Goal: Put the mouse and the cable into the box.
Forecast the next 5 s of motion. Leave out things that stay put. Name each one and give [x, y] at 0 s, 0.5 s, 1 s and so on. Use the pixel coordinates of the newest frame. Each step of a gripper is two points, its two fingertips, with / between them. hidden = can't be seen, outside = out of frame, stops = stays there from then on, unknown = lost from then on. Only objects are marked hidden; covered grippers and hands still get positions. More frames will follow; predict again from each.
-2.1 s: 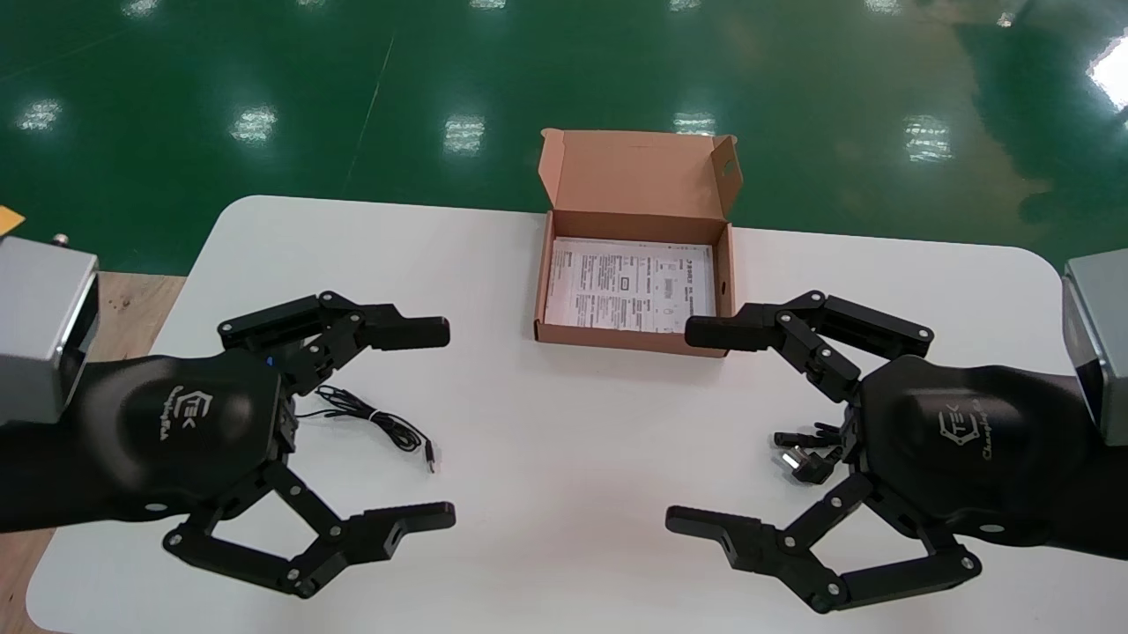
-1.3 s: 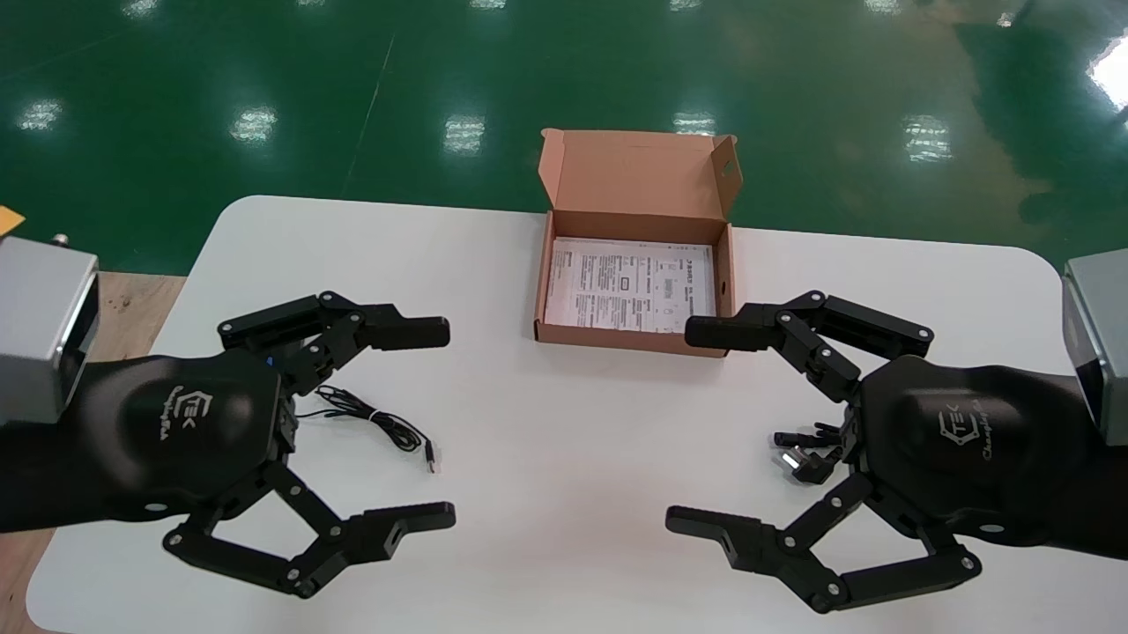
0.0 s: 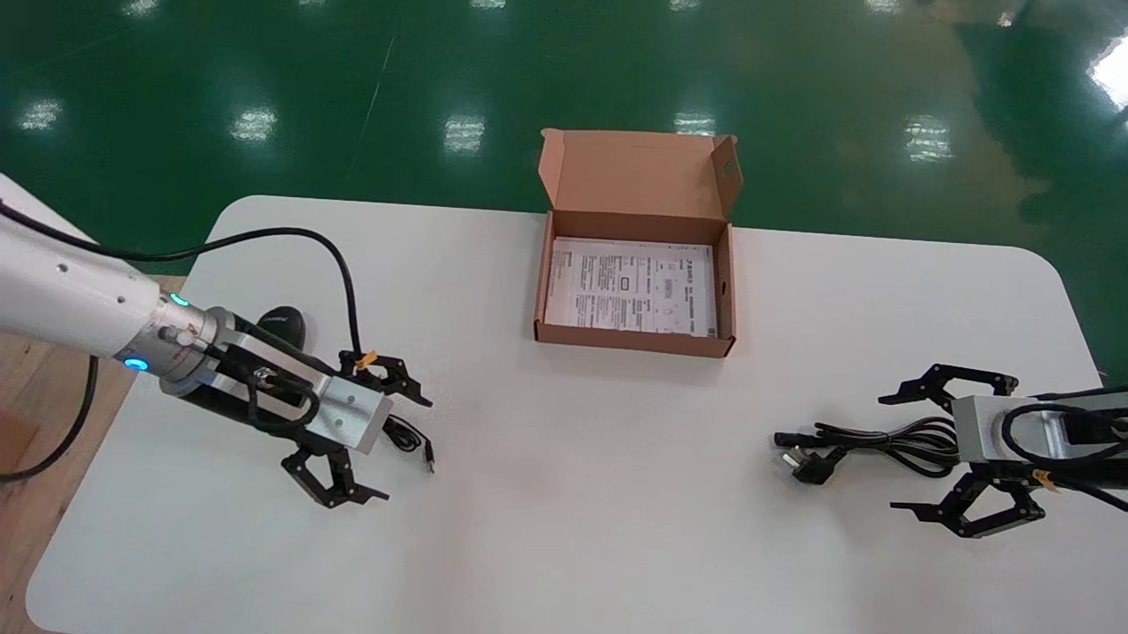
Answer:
black wired mouse: [277, 343] [277, 343] [277, 343] [277, 343] [277, 343] [277, 343] [282, 294] [416, 7] [347, 79] [365, 56] [418, 148]
black power cable: [869, 451] [869, 451] [869, 451] [869, 451] [868, 447] [866, 440] [825, 266] [666, 211] [649, 240] [627, 270] [633, 271]
robot's left gripper: [377, 486]/[414, 416] [349, 467]/[386, 404] [343, 463]/[377, 400] [348, 460]/[379, 403] [359, 449]/[378, 415] [365, 434]/[372, 422] [344, 212]/[346, 205] outside outside outside [452, 9]/outside
robot's right gripper: [901, 482]/[892, 401] [894, 466]/[887, 392] [889, 461]/[883, 389] [886, 457]/[881, 392] [878, 445]/[875, 405] [874, 430]/[873, 416] [814, 271]/[814, 263] [681, 206]/[681, 199] [649, 225]/[648, 219] [630, 252]/[630, 245] [664, 223]/[664, 206]

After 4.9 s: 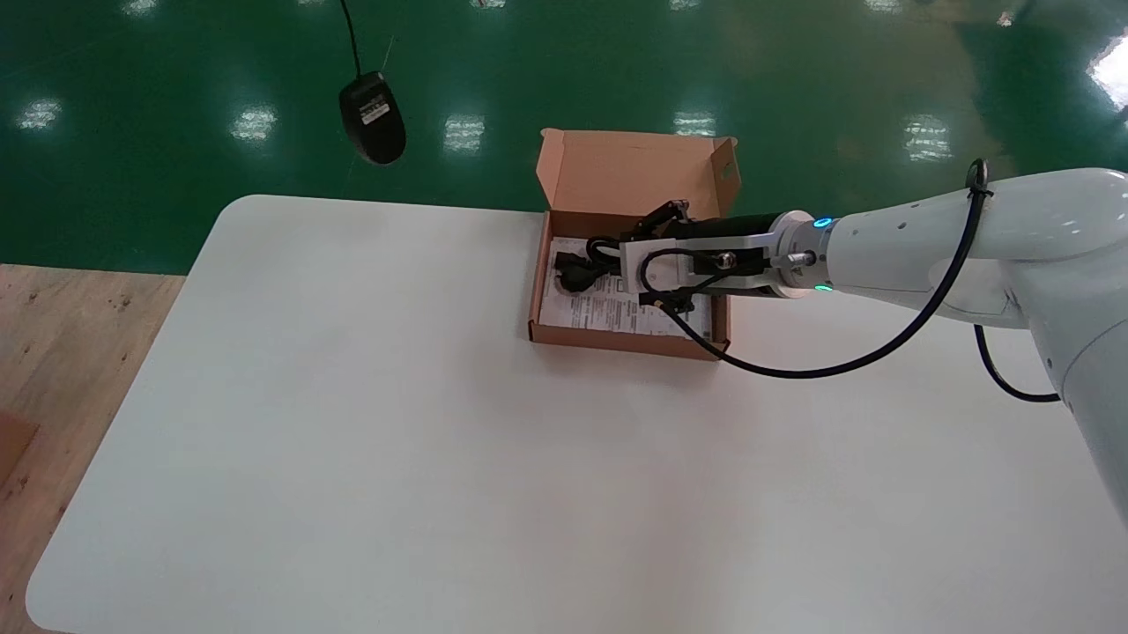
black wired mouse: [372, 118] [604, 266] [608, 283] [612, 299] stops
robot's left gripper: outside [615, 140]/[617, 131] [637, 219]/[638, 211] [625, 285]/[625, 278] [623, 294]/[623, 285] [630, 317]/[626, 287] [626, 347]/[609, 286] [584, 367]/[558, 282] [504, 424]/[486, 310] [426, 527]/[427, 372] [429, 521]/[429, 369]
robot's right gripper: [647, 237]/[646, 224] [806, 170]/[814, 127] [936, 197]/[957, 124] [992, 216]/[1015, 129] [1005, 224]/[1027, 136] [947, 221]/[975, 135] [850, 235]/[884, 150] [774, 277]/[808, 187] [716, 377]/[740, 266] [690, 512]/[699, 361] [693, 501]/[702, 354]

